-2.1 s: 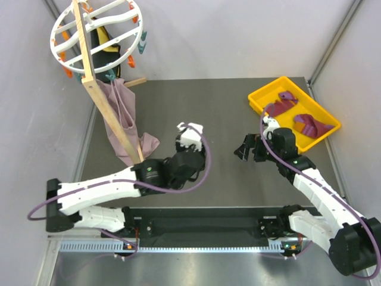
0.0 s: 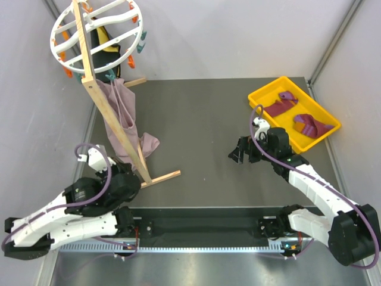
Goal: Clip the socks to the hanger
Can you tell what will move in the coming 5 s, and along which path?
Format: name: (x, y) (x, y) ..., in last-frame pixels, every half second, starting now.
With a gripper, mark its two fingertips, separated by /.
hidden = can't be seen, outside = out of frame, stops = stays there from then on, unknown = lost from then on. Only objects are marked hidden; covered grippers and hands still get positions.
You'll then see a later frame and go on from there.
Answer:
white round clip hanger: (97, 35) (95, 36) (94, 37) (92, 38) (91, 39) (89, 40) (87, 41) (86, 42) (84, 43) (83, 44) (81, 45)
pale pink cloth: (125, 123) (124, 124) (122, 125) (121, 126) (120, 127) (119, 128) (117, 129) (116, 130) (115, 131) (113, 132) (112, 133)
black and yellow sock: (105, 52) (104, 53) (103, 54) (102, 55) (101, 56) (100, 57) (99, 58) (98, 58) (97, 59) stops
robot's left gripper: (128, 163)/(128, 163) (111, 158)/(111, 158) (104, 151)/(104, 151) (100, 149)/(100, 149) (98, 142)/(98, 142) (89, 140)/(89, 140) (99, 137)/(103, 129) (110, 120)/(114, 114) (123, 107)/(134, 101) (115, 118)/(126, 110) (117, 121)/(129, 111)
robot's right gripper: (229, 155)/(244, 151) (227, 158)/(241, 154) (226, 159)/(239, 155) (225, 160)/(238, 156) (223, 161)/(236, 156) (218, 153)/(231, 148) (198, 128)/(210, 123) (165, 89)/(174, 80) (156, 98)/(165, 90) (158, 97)/(167, 86) (158, 96)/(167, 86)

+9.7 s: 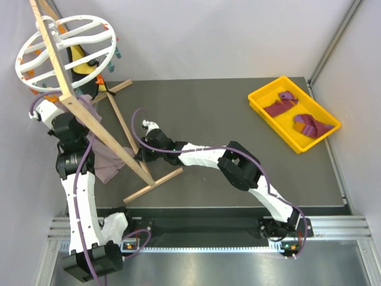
white round clip hanger: (66, 54) (75, 51) (83, 48) (92, 45) (100, 42) (103, 41) stops
wooden stand: (96, 107) (100, 107) (103, 106) (106, 106) (110, 105) stops
pale pink cloth: (100, 143) (101, 141) (102, 140) (103, 138) (104, 136) (106, 136) (108, 137) (108, 138) (108, 140) stops
black and yellow sock: (86, 69) (95, 66) (105, 63) (114, 59) (123, 56) (125, 54) (123, 54) (128, 53) (133, 54) (133, 54) (126, 54)
robot's left gripper: (71, 126)/(71, 126) (90, 132)/(98, 125) (81, 142)/(91, 129) (99, 125)/(110, 116) (100, 128)/(110, 119) (105, 123)/(114, 114) (113, 114)/(120, 106) (116, 110)/(122, 103) (107, 106)/(115, 99) (100, 95)/(111, 88) (105, 87)/(115, 82)
robot's right gripper: (137, 157)/(139, 157) (142, 156)/(143, 156) (143, 153)/(144, 154) (135, 152)/(141, 153) (130, 139)/(145, 132) (132, 115)/(139, 103) (124, 95)/(130, 79) (120, 90)/(125, 77) (115, 91)/(120, 78) (117, 103)/(122, 91) (129, 106)/(133, 95)

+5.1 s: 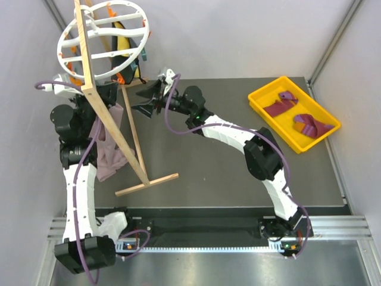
white round clip hanger: (103, 40) (105, 40) (108, 40) (108, 43) (108, 46) (109, 48) (109, 49) (109, 49) (107, 50) (104, 51) (102, 53)
black and yellow sock: (125, 54) (129, 54) (136, 55) (137, 56) (136, 58) (137, 59) (138, 61) (138, 61) (135, 62) (133, 64) (128, 65)
robot's left gripper: (106, 87)/(116, 82) (118, 84)/(127, 80) (110, 82)/(118, 77) (116, 78)/(119, 77) (123, 88)/(125, 87) (123, 90)/(125, 88) (123, 92)/(126, 90) (121, 92)/(123, 90) (112, 98)/(125, 89) (97, 100)/(110, 88) (109, 98)/(121, 87)
robot's right gripper: (131, 106)/(136, 94) (135, 107)/(140, 97) (132, 100)/(136, 89) (131, 100)/(135, 90) (130, 99)/(131, 91) (127, 98)/(128, 91) (122, 98)/(125, 90) (123, 94)/(123, 94) (119, 99)/(119, 98) (117, 102)/(117, 102) (123, 103)/(123, 103)

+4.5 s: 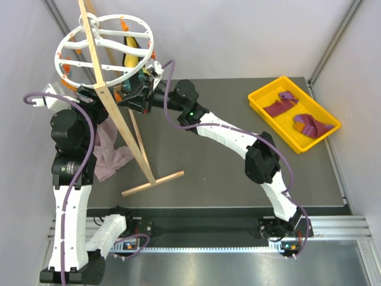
black and yellow sock: (133, 64) (127, 65) (122, 67) (122, 66) (121, 67) (121, 67) (120, 66) (128, 60) (134, 57) (130, 59) (129, 59)
robot's left gripper: (98, 100)/(110, 88) (109, 98)/(122, 87) (115, 94)/(127, 84) (123, 89)/(131, 81) (128, 85)/(133, 80) (129, 82)/(132, 79) (129, 82)/(132, 79) (126, 84)/(128, 82) (125, 87)/(126, 85) stops
robot's right gripper: (117, 103)/(117, 102) (124, 103)/(124, 103) (131, 100)/(131, 100) (135, 97)/(135, 97) (136, 96)/(136, 96) (136, 96)/(136, 96) (140, 96)/(134, 94) (151, 98)/(156, 93) (126, 99)/(133, 87) (129, 110)/(136, 99) (124, 112)/(129, 100)

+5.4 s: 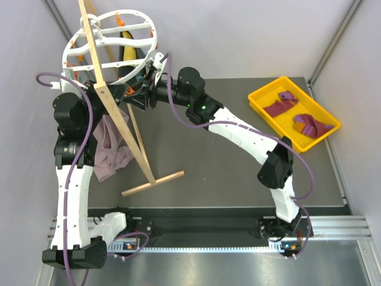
white round clip hanger: (110, 49) (108, 52) (106, 54) (105, 57) (107, 53) (108, 51) (107, 51) (104, 51) (102, 44) (105, 46) (108, 49)
black and yellow sock: (129, 60) (130, 64) (131, 68) (120, 71) (130, 71) (124, 67) (126, 69) (120, 65) (109, 61) (111, 59) (128, 61)
robot's left gripper: (124, 87)/(125, 85) (122, 88)/(125, 84) (119, 91)/(129, 80) (125, 84)/(129, 76) (132, 80)/(134, 76) (133, 80)/(135, 75) (132, 78)/(133, 75) (131, 81)/(132, 78) (132, 81)/(132, 81) (128, 85)/(129, 84) (136, 107)/(140, 102)
robot's right gripper: (122, 99)/(126, 91) (122, 96)/(123, 94) (123, 95)/(123, 95) (130, 89)/(130, 89) (132, 86)/(131, 87) (132, 86)/(131, 87) (132, 86)/(131, 86) (133, 87)/(131, 88) (146, 102)/(154, 101) (156, 96)/(165, 90) (165, 108)/(181, 105)

